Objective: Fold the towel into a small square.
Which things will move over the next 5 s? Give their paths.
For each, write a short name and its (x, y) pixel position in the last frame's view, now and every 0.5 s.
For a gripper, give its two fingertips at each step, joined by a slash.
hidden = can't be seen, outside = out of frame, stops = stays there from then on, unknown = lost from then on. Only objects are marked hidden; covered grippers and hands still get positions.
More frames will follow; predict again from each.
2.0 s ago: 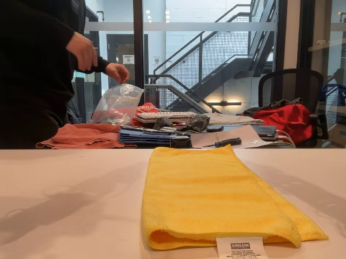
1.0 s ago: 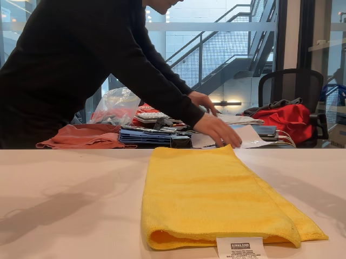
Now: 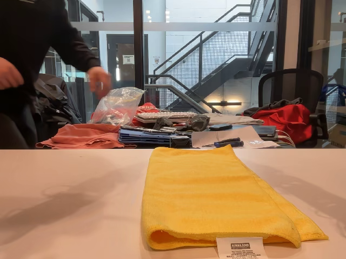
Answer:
left gripper: outside outside outside outside outside outside outside outside outside (115, 40)/(118, 37) (106, 34)/(110, 31)
right gripper: outside outside outside outside outside outside outside outside (306, 9)/(314, 23) (276, 98)/(295, 105) (278, 187)/(315, 184)

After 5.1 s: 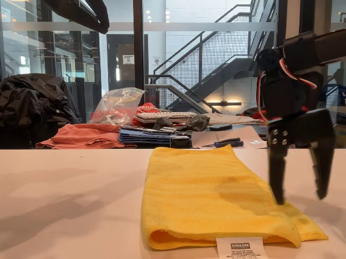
yellow towel: (217, 201) (217, 201) (217, 196) (219, 193) (224, 191) (229, 190) (229, 190) (229, 190) (229, 189) (228, 187) (225, 183)
left gripper: (104, 33)/(108, 30) (72, 23)/(76, 20) (78, 34)/(81, 31) (82, 42)/(85, 38) (83, 44)/(88, 39) (91, 53)/(97, 47) (177, 153)/(193, 146) (217, 166)/(234, 154) (216, 174)/(230, 165) (203, 156)/(208, 153) (178, 144)/(189, 136)
right gripper: (281, 204)/(321, 199) (272, 230)/(308, 236) (257, 162)/(280, 163) (246, 118)/(262, 120) (240, 109)/(262, 119) (239, 95)/(265, 114) (296, 21)/(320, 44) (323, 21)/(344, 43) outside outside outside

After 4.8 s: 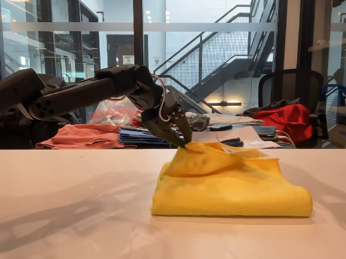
yellow towel: (227, 185) (221, 181) stops
left gripper: (184, 147)/(189, 144) (170, 140)/(190, 126) (168, 145)/(183, 134) (170, 152)/(175, 149) (141, 101)/(146, 99) (112, 51)/(117, 48) outside (94, 23)/(108, 5) (92, 38)/(108, 20) (81, 50)/(100, 29) (72, 41)/(91, 19)
right gripper: outside outside outside (327, 21)/(345, 43) (312, 24)/(331, 44) (297, 27)/(316, 46) (273, 24)/(293, 45) (263, 15)/(284, 39) (264, 24)/(284, 48) (273, 20)/(293, 45) (281, 16)/(300, 39)

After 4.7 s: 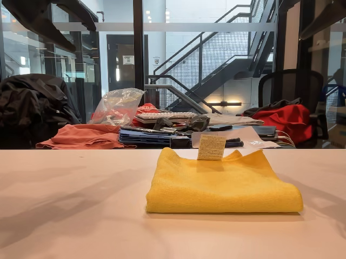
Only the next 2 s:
left gripper: (75, 51)/(95, 30) (70, 34)/(89, 11) (65, 25)/(82, 1) (60, 27)/(76, 3) outside
right gripper: (280, 12)/(301, 38) (282, 19)/(300, 40) (284, 17)/(299, 35) (284, 3)/(298, 22) (280, 0)/(293, 19)

